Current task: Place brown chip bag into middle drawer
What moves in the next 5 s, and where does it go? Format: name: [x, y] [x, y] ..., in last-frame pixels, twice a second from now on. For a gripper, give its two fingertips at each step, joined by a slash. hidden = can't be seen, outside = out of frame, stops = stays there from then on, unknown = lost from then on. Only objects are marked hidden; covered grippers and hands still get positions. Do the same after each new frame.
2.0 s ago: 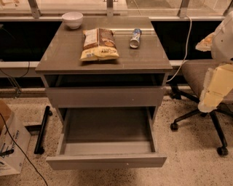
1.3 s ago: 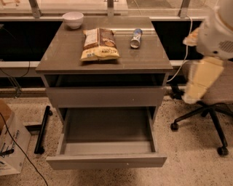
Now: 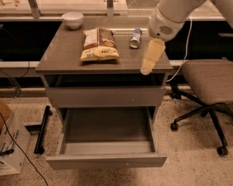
brown chip bag: [99, 45] [99, 45] [99, 45] [99, 45] [99, 45] [99, 45] [99, 45] [99, 45] [97, 44] [97, 41] [95, 40]
robot gripper with yellow fingers: [145, 72]/[148, 31] [136, 71]/[139, 32] [129, 70]/[133, 33] [124, 70]/[128, 34] [119, 69]/[123, 35] [114, 65]/[119, 33] [108, 62]/[114, 32] [102, 60]/[108, 35] [100, 57]/[104, 43] [101, 48]/[102, 41] [101, 44]/[102, 40]

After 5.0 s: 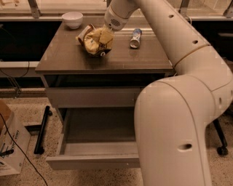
brown chip bag: [95, 40] [98, 47] [108, 59] [117, 72] [120, 85] [122, 95] [119, 103] [122, 111] [130, 134] [130, 140] [126, 142]
robot gripper with yellow fingers: [101, 44]/[102, 40] [106, 49]/[107, 44] [118, 61]/[118, 56] [128, 76]/[128, 70] [132, 91]/[132, 85] [134, 105]/[133, 98] [128, 113]/[127, 106] [128, 118]/[128, 112] [133, 133]/[132, 127] [132, 139]/[132, 133] [129, 141]/[128, 136]

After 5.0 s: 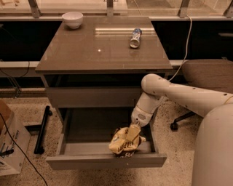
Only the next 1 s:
robot gripper with yellow fingers: [129, 141]/[128, 136] [124, 139]/[124, 133] [124, 139]/[123, 134]

